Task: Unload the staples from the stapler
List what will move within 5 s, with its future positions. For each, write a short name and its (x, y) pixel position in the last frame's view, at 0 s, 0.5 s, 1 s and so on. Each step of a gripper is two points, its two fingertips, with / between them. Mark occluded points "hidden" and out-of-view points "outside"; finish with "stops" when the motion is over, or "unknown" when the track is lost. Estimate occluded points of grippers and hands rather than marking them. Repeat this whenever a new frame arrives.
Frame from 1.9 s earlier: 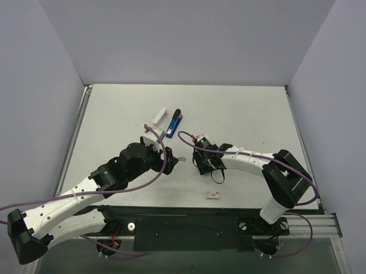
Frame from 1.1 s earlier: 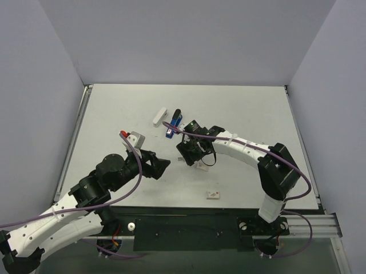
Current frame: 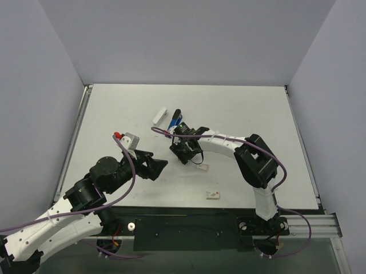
robot's right gripper: (183, 162)/(189, 156) (184, 160)/(187, 157) (186, 158)/(188, 156) (193, 151)/(196, 150) (202, 163)/(205, 163) (200, 164)/(203, 164) (200, 165)/(203, 165) (200, 165)/(203, 166) (199, 166)/(203, 166) (199, 163)/(204, 164) (201, 161)/(205, 161)

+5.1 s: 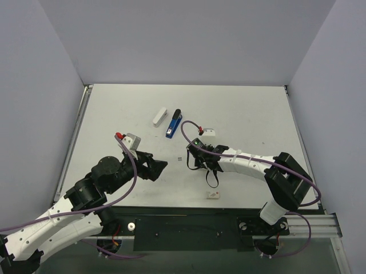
robot's right gripper: (200, 161)/(204, 161) (197, 161)/(202, 161) (197, 162)/(203, 162) (199, 163)/(204, 163) (200, 164)/(203, 164) (201, 165)/(204, 165) (198, 167)/(204, 167) (198, 164)/(204, 164) (185, 155)/(194, 154) (173, 155)/(184, 152) (169, 158)/(179, 154)

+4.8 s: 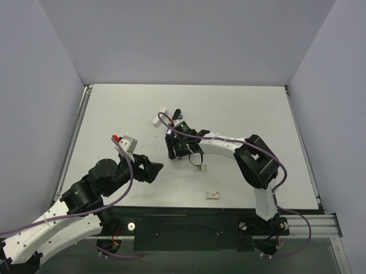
robot's right gripper: (170, 157)/(181, 153) (168, 158)/(179, 154) (171, 161)/(181, 157) (169, 167)/(179, 162) (172, 163)/(182, 159) (174, 163)/(182, 159) (174, 162)/(179, 160) (176, 161)/(178, 160) (186, 158)/(188, 158) (202, 165)/(204, 164) (203, 165)/(206, 165)

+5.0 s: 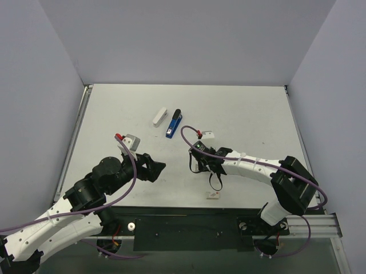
white staple box sleeve with red mark: (213, 195) (213, 195) (213, 195) (213, 195) (213, 195) (213, 195) (213, 195) hidden hidden (180, 179) (180, 179)
robot's left gripper: (150, 157)/(165, 163) (150, 157)/(165, 163) (150, 157)/(165, 163) (151, 157)/(165, 164) (150, 157)/(165, 164) (152, 159)/(166, 166) (152, 159)/(167, 166) (151, 160)/(165, 166) (146, 161)/(161, 167) (143, 163)/(157, 169) (154, 169)/(165, 171)
robot's right gripper: (203, 165)/(206, 165) (203, 165)/(205, 165) (202, 166)/(206, 165) (201, 165)/(206, 165) (211, 173)/(217, 173) (216, 195)/(226, 194) (213, 203)/(223, 201) (205, 196)/(214, 193) (187, 186)/(195, 181) (180, 175)/(188, 170) (209, 158)/(218, 158)

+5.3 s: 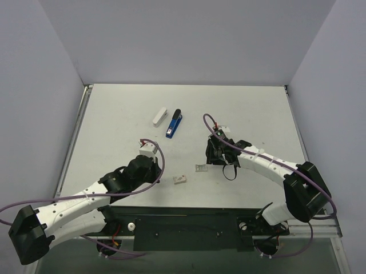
silver staple strip: (199, 167) (199, 167) (199, 167) (198, 168) (194, 169) (192, 171) (190, 175) hidden hidden hidden hidden
small staple box tray: (201, 168) (201, 168) (201, 168) (200, 168) (196, 169) (194, 171) (192, 174) (190, 176) (187, 177) (185, 179) hidden
robot's left gripper: (161, 171)/(161, 171) (162, 174)/(162, 174) (164, 174)/(164, 174) (165, 175)/(165, 175) (165, 177)/(165, 177) (167, 178)/(167, 178) (168, 181)/(168, 181) (170, 181)/(170, 181) (172, 182)/(172, 182) stops
robot's right gripper: (208, 161)/(215, 162) (205, 163)/(211, 163) (206, 165)/(210, 165) (205, 167)/(207, 167) (201, 168)/(202, 168) (199, 169)/(200, 169) (197, 173)/(199, 172) (195, 174)/(197, 174) (194, 175)/(196, 175) (192, 176)/(194, 176) (191, 178)/(192, 178)

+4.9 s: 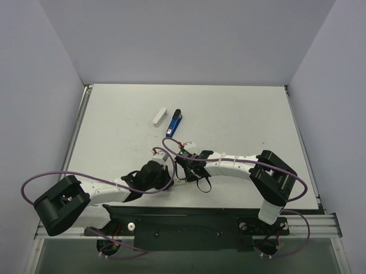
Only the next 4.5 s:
robot's left gripper: (173, 182)/(173, 182) (172, 182)/(172, 182) (171, 182)/(171, 182) (168, 184)/(168, 184) (169, 183)/(169, 183) (170, 183)/(170, 183) (171, 182)/(171, 182) (170, 182)/(170, 182) (162, 173)/(166, 173) (146, 168)/(157, 169)
robot's right gripper: (191, 178)/(193, 178) (187, 179)/(188, 179) (186, 180)/(189, 179) (194, 178)/(196, 178) (193, 180)/(195, 180) (188, 181)/(190, 181) (183, 181)/(185, 181) (184, 181)/(186, 181) (186, 174)/(195, 172) (171, 195)/(181, 191)

